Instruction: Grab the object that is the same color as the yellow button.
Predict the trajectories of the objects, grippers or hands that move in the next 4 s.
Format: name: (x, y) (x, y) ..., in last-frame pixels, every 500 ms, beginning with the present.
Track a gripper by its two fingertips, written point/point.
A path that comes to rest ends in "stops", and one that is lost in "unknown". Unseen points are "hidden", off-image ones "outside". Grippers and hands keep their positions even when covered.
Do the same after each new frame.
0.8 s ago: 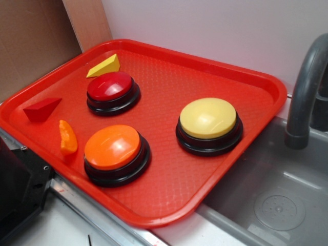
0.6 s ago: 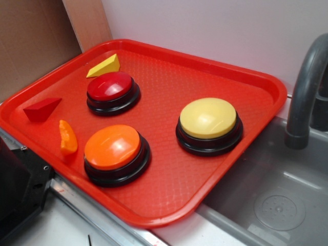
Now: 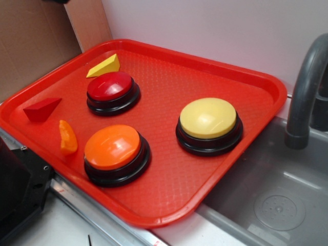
yellow wedge block: (105, 67) (105, 67) (105, 67) (105, 67) (105, 66) (105, 66) (106, 66) (106, 67) (87, 59)
robot's right gripper: outside/(63, 1) (72, 13)/(90, 24) (80, 24)/(92, 39) (81, 24)/(92, 39) (84, 37)/(94, 50) (90, 41)/(99, 57) (104, 59)/(112, 75) (109, 63)/(116, 76) (102, 62)/(110, 73)

